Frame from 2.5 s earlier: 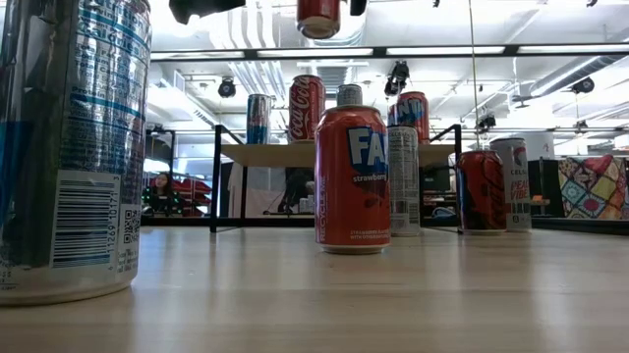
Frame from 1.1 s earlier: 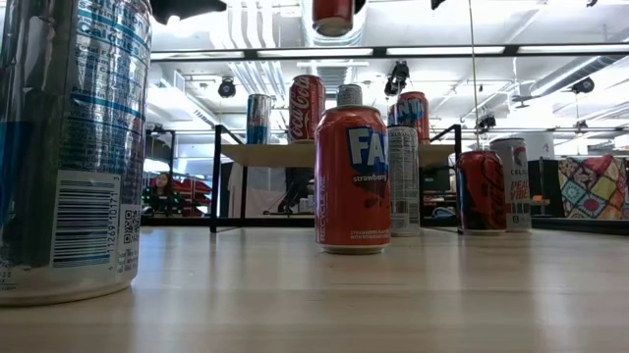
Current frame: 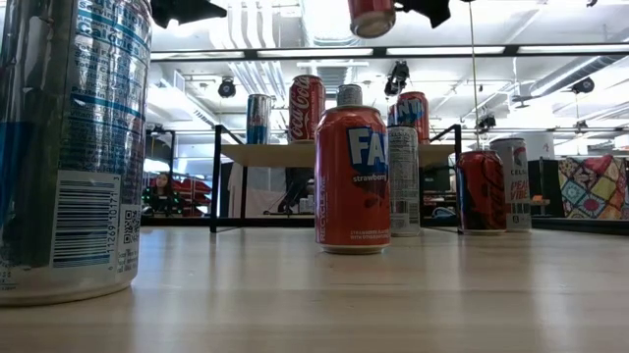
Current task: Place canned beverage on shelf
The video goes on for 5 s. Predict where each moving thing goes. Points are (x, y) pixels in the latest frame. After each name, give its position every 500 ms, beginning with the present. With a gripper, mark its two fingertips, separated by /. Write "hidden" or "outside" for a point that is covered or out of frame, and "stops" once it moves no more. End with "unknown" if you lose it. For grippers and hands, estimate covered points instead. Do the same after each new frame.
red soda can: (370, 2) (363, 19) (356, 35) (355, 42) (361, 41) (375, 28) (385, 28) (391, 31) (389, 30) (375, 43) (366, 65)
robot's left gripper: (225, 13)/outside (219, 26)/(225, 9) (204, 28)/(210, 11) (206, 26)/(212, 8) (215, 25)/(220, 3) (239, 23)/(249, 2) (276, 46)/(289, 34) (293, 57)/(294, 57) (302, 64)/(302, 64) (280, 32)/(280, 32) (262, 19)/(262, 19)
robot's right gripper: outside outside/(328, 2) outside/(321, 11) outside/(319, 21) outside/(328, 15) outside/(345, 4) outside outside outside (355, 6)/(345, 26) (341, 38)/(344, 53)

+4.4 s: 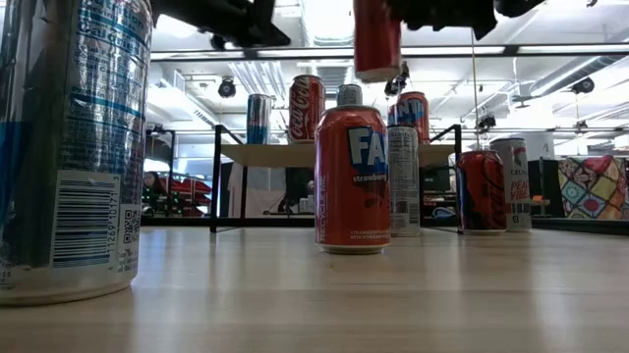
red soda can: (377, 38) (368, 61) (360, 83) (356, 105) stops
robot's left gripper: (286, 40)/(286, 40) (266, 21)/(266, 21) (256, 16)/(256, 16) (256, 16)/(256, 16) (259, 36)/(259, 36) (250, 29)/(250, 29) (250, 29)/(250, 29) (250, 29)/(250, 29) (250, 29)/(250, 29) (250, 23)/(250, 23) (269, 51)/(269, 51)
robot's right gripper: outside/(350, 12) (341, 28)/(341, 46) (343, 54)/(352, 69) (334, 74)/(347, 87) (334, 78)/(347, 90) (334, 79)/(348, 91) (334, 78)/(348, 89) (334, 77)/(348, 89) (339, 62)/(352, 76) (342, 45)/(354, 58) (331, 43)/(333, 45)

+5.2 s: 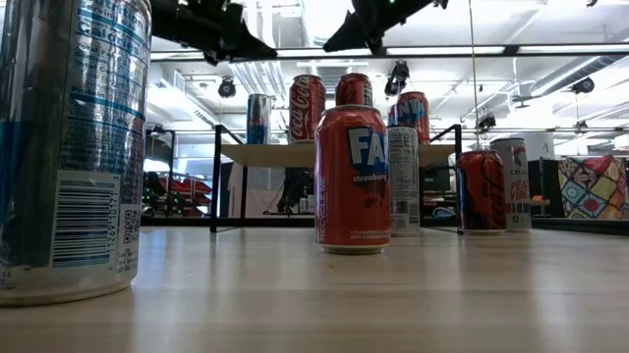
robot's left gripper: (274, 57)/(274, 57) (282, 78)/(282, 78) (287, 73)/(287, 73) (292, 73)/(292, 73) (294, 74)/(294, 74) (297, 77)/(297, 77) (295, 78)/(295, 78) (286, 65)/(286, 65) (293, 67)/(293, 67) (301, 77)/(301, 77) (296, 80)/(296, 80)
robot's right gripper: (325, 52)/(325, 52) (320, 65)/(320, 65) (313, 67)/(313, 67) (313, 72)/(314, 72) (315, 74)/(315, 75) (315, 75)/(315, 75) (311, 89)/(311, 89) (312, 81)/(312, 81) (315, 77)/(315, 77) stops

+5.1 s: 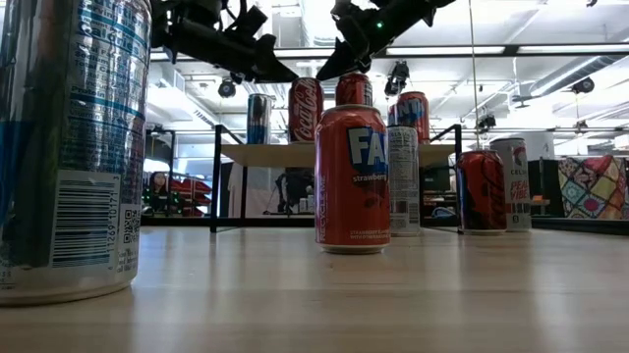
robot's left gripper: (295, 80)/(295, 80) (294, 78)/(294, 78) (297, 73)/(297, 73) (299, 81)/(299, 81) (296, 80)/(296, 80) (293, 77)/(293, 77) (292, 79)/(292, 79) (292, 90)/(292, 90) (291, 91)/(291, 91) (284, 87)/(284, 87) (281, 94)/(281, 94)
robot's right gripper: (318, 79)/(318, 79) (316, 72)/(316, 73) (310, 68)/(310, 69) (309, 76)/(309, 76) (313, 81)/(314, 82) (314, 70)/(314, 70) (310, 72)/(310, 72) (312, 77)/(312, 78) (313, 80)/(313, 80) (316, 79)/(316, 79) (313, 73)/(313, 73)

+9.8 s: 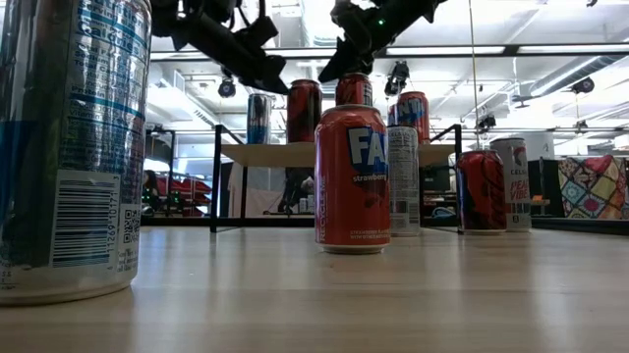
robot's left gripper: (285, 92)/(285, 92) (283, 97)/(283, 97) (274, 82)/(274, 82) (285, 95)/(285, 95) (285, 97)/(285, 97) (282, 79)/(282, 79) (286, 87)/(286, 87) (292, 74)/(292, 74) (288, 96)/(288, 96) (274, 100)/(274, 100) (292, 57)/(292, 57)
robot's right gripper: (320, 81)/(320, 82) (317, 85)/(318, 85) (318, 79)/(318, 79) (310, 79)/(310, 79) (309, 83)/(309, 83) (313, 70)/(313, 70) (314, 74)/(314, 75) (319, 77)/(319, 77) (314, 86)/(314, 86) (313, 85)/(313, 85) (325, 59)/(325, 59)

